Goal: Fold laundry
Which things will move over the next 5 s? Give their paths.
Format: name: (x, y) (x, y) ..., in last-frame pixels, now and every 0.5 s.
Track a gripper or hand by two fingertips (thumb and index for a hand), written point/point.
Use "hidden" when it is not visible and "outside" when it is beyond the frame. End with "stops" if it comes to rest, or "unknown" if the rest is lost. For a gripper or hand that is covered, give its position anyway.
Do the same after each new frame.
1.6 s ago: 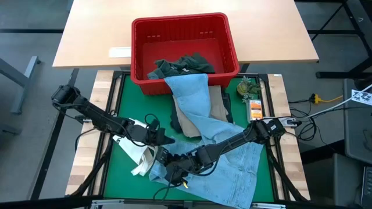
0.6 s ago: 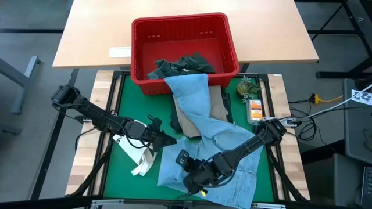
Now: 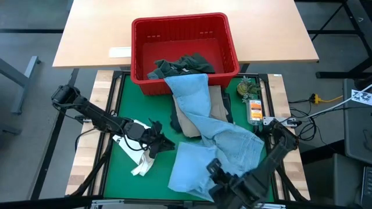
left gripper: (176, 144)/(175, 149) (175, 144)/(174, 149) (174, 145)/(173, 150) (183, 150)/(182, 156) (198, 159)/(197, 167) (200, 169)/(198, 176) (192, 173)/(190, 179) (187, 174)/(184, 180) (190, 172)/(188, 179) (198, 163)/(197, 170) (203, 156)/(202, 163)
right gripper: (212, 189)/(212, 190) (224, 193)/(224, 195) (236, 198)/(236, 200) (237, 199)/(237, 201) (239, 200)/(239, 202) (235, 199)/(235, 204) (230, 204)/(231, 207) (229, 207)/(230, 208) (229, 207)/(231, 208) (223, 195)/(223, 203) (223, 177)/(222, 190)

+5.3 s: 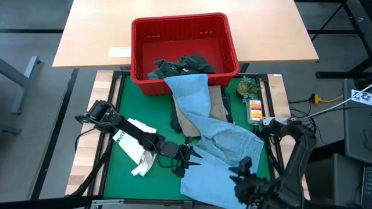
left gripper: (203, 157)/(202, 164) (202, 157)/(201, 163) (201, 156)/(200, 162) (199, 158)/(198, 164) (196, 161)/(194, 167) (190, 170)/(188, 176) (185, 178)/(182, 185) (183, 179)/(179, 185) (181, 173)/(178, 180) (178, 146)/(176, 154) (172, 111)/(171, 119)
right gripper: (228, 168)/(230, 178) (235, 172)/(236, 181) (241, 176)/(242, 185) (241, 180)/(241, 189) (236, 185)/(237, 194) (228, 193)/(228, 202) (224, 199)/(225, 207) (226, 201)/(227, 207) (226, 200)/(226, 207) (222, 182)/(222, 193) (216, 157)/(214, 170)

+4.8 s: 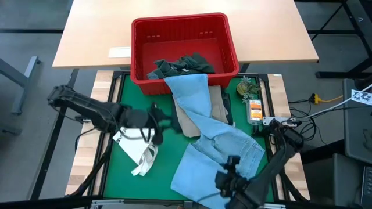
left gripper: (172, 118)/(171, 126) (173, 101)/(171, 108) (176, 96)/(173, 103) (177, 97)/(174, 103) (181, 98)/(178, 104) (183, 98)/(182, 100) (183, 89)/(182, 91) (187, 91)/(186, 93) stops
right gripper: (220, 164)/(218, 178) (210, 146)/(208, 159) (220, 109)/(216, 120) (244, 99)/(243, 112) (237, 111)/(237, 120) (233, 113)/(234, 122) (232, 110)/(233, 121) (208, 104)/(207, 113) (192, 104)/(188, 112) (190, 101)/(187, 108) (192, 104)/(190, 106)

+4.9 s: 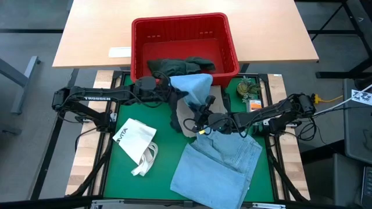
light blue jeans: (212, 149) (211, 149) (210, 149) (210, 149) (210, 149) (209, 148) (207, 147) (205, 148) (200, 151) (195, 155) (199, 150)
left gripper: (189, 92)/(188, 95) (184, 94)/(185, 99) (177, 94)/(178, 102) (162, 87)/(159, 96) (167, 83)/(164, 90) (162, 82)/(160, 87) (154, 82)/(153, 85) (146, 89)/(145, 91) (135, 107)/(134, 109) (124, 125)/(124, 127) (131, 115)/(131, 116)
right gripper: (191, 105)/(189, 107) (195, 103)/(194, 105) (198, 101)/(197, 103) (198, 101)/(198, 103) (198, 101)/(198, 103) (198, 101)/(198, 103) (198, 101)/(198, 102) (197, 104)/(197, 105) (195, 111)/(195, 113) (192, 119)/(192, 121) (193, 106)/(193, 108)

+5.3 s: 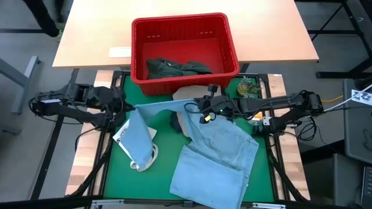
light blue jeans: (201, 146) (201, 145) (201, 146) (201, 146) (201, 146) (205, 146) (212, 152) stops
right gripper: (194, 99)/(194, 100) (196, 96)/(196, 98) (196, 97)/(195, 106) (206, 131)/(207, 141) (219, 157)/(220, 166) (227, 157)/(228, 164) (238, 155)/(239, 163) (219, 138)/(218, 146) (201, 120)/(197, 129) (168, 110)/(168, 119) (159, 107)/(160, 116)
human hand: outside outside outside outside (259, 1)/(255, 1) (276, 5)/(264, 5) (301, 25)/(292, 23) outside outside (332, 16)/(326, 17) outside

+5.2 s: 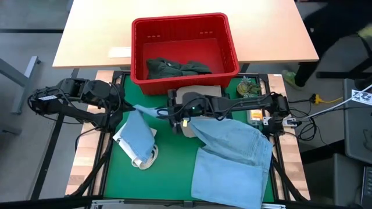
left gripper: (135, 109)/(135, 110) (135, 109)/(135, 110) (135, 109)/(135, 110) (135, 107)/(135, 111) (136, 111)/(135, 119) (139, 120)/(135, 130) (141, 124)/(137, 133) (142, 124)/(140, 130) (143, 124)/(142, 130) (146, 128)/(144, 133) (148, 131)/(144, 137)
right gripper: (158, 108)/(159, 117) (154, 108)/(156, 116) (154, 110)/(155, 114) (157, 108)/(158, 109) stops

